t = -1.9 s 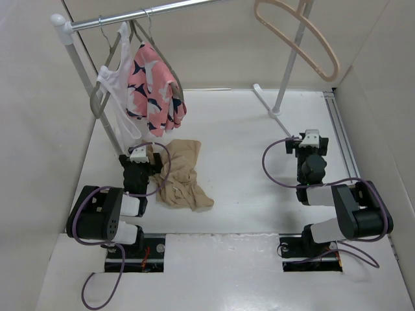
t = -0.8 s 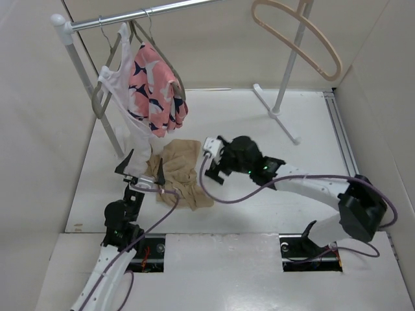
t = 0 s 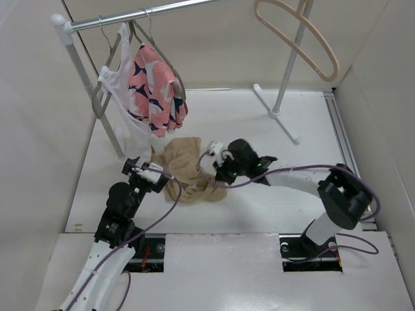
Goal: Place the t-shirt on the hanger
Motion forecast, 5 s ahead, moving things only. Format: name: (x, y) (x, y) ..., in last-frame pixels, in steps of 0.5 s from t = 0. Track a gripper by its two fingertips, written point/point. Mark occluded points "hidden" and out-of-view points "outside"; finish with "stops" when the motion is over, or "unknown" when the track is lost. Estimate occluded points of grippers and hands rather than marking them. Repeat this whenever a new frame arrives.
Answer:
tan t-shirt: (187, 172) (210, 163) (218, 161) (216, 162) (213, 159) (213, 159) (213, 159) (213, 159) (213, 159) (213, 158) (211, 157)
beige plastic hanger: (298, 36) (297, 36) (297, 36) (296, 36) (296, 35) (296, 34) (293, 32) (296, 29) (291, 32) (271, 88) (265, 144)
robot's left gripper: (140, 157)/(161, 168) (166, 154)/(176, 169) (196, 160)/(202, 179) (219, 148)/(223, 157) (219, 132)/(219, 133) (220, 133)/(221, 134) (219, 136)/(219, 138) (218, 135)/(219, 137) (218, 135)/(218, 137) (217, 133)/(218, 134) (210, 127)/(211, 128)
robot's right gripper: (216, 178)/(216, 178) (264, 150)/(271, 146) (254, 150)/(268, 141) (253, 148)/(268, 137) (248, 106)/(266, 89) (287, 31)/(314, 12) (293, 40)/(311, 33) (294, 42)/(304, 38) (284, 33)/(293, 26) (267, 93)/(274, 87) (266, 161)/(271, 155)

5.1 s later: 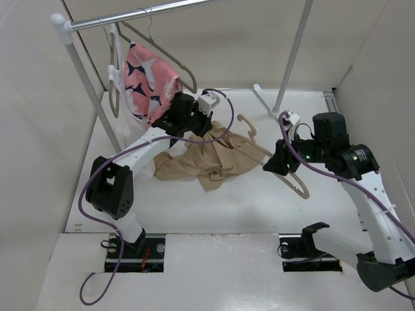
beige plastic hanger: (264, 155) (250, 156) (253, 154) (253, 155) (252, 152) (258, 159) (251, 154) (249, 148) (247, 151) (243, 150) (235, 146)
robot's left gripper: (210, 126)/(211, 127) (209, 126)/(214, 131) (201, 135)/(212, 145) (207, 141)/(208, 142) (210, 134)/(211, 135) (216, 137)/(216, 138) (226, 136)/(226, 138) (217, 123)/(218, 144) (217, 114)/(219, 137) (216, 138)/(215, 141) (214, 135)/(214, 138)
robot's right gripper: (263, 167)/(267, 161) (250, 167)/(253, 162) (253, 165)/(256, 160) (255, 168)/(258, 163) (253, 163)/(256, 157) (259, 174)/(261, 167) (257, 170)/(257, 162) (255, 165)/(255, 157) (252, 168)/(252, 160) (251, 164)/(250, 157) (245, 156)/(245, 149)

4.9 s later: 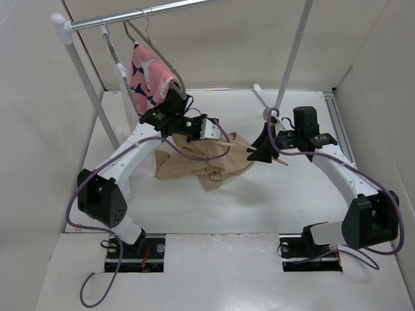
tan t-shirt: (204, 159) (204, 159) (205, 162) (206, 163) (206, 164) (206, 164) (208, 156) (212, 154) (215, 152) stops
beige plastic hanger: (235, 146) (231, 146) (230, 160) (227, 163) (226, 162) (228, 156) (223, 134) (229, 132) (231, 132) (231, 134) (232, 137)
robot's left gripper: (214, 134)/(214, 138) (214, 139)/(213, 142) (212, 150)/(211, 152) (209, 153)/(208, 156) (208, 154)/(207, 157) (209, 152)/(208, 155) (201, 137)/(202, 140) (203, 137)/(204, 140) (205, 140)/(205, 143) (201, 139)/(201, 142) (208, 138)/(208, 141)
robot's right gripper: (246, 157)/(246, 150) (241, 156)/(241, 149) (249, 131)/(255, 117) (232, 132)/(244, 128) (226, 147)/(238, 143) (234, 149)/(234, 149) (271, 139)/(271, 139) (273, 130)/(273, 130) (283, 122)/(283, 122) (268, 125)/(268, 125) (247, 137)/(257, 119)

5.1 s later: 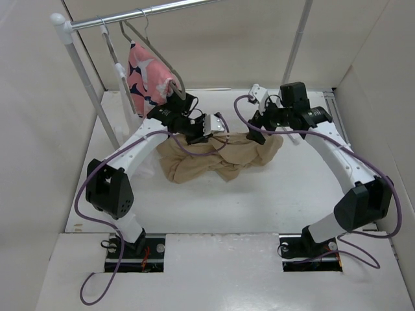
tan t-shirt: (217, 154) (218, 155) (231, 152) (263, 142) (269, 99) (264, 66) (256, 60) (250, 55) (243, 52) (255, 60) (268, 67)
beige plastic hanger: (232, 137) (235, 139) (251, 132) (277, 110) (286, 49) (287, 18) (274, 15) (269, 10) (263, 9) (271, 18) (278, 25)
robot's left gripper: (208, 138)/(208, 141) (211, 140)/(211, 143) (213, 131)/(214, 134) (202, 112)/(211, 132) (203, 110)/(212, 134) (201, 114)/(211, 137) (200, 115)/(209, 138) (199, 116)/(208, 139) (198, 116)/(207, 139) (197, 121)/(206, 144) (192, 129)/(204, 149)
robot's right gripper: (246, 137)/(255, 118) (234, 143)/(237, 129) (248, 135)/(248, 134) (271, 119)/(272, 119) (288, 58)/(289, 57) (289, 21)/(291, 20) (276, 21)/(277, 21) (271, 13)/(272, 12) (265, 12)/(266, 12) (265, 35)/(289, 28) (314, 84)/(343, 82)

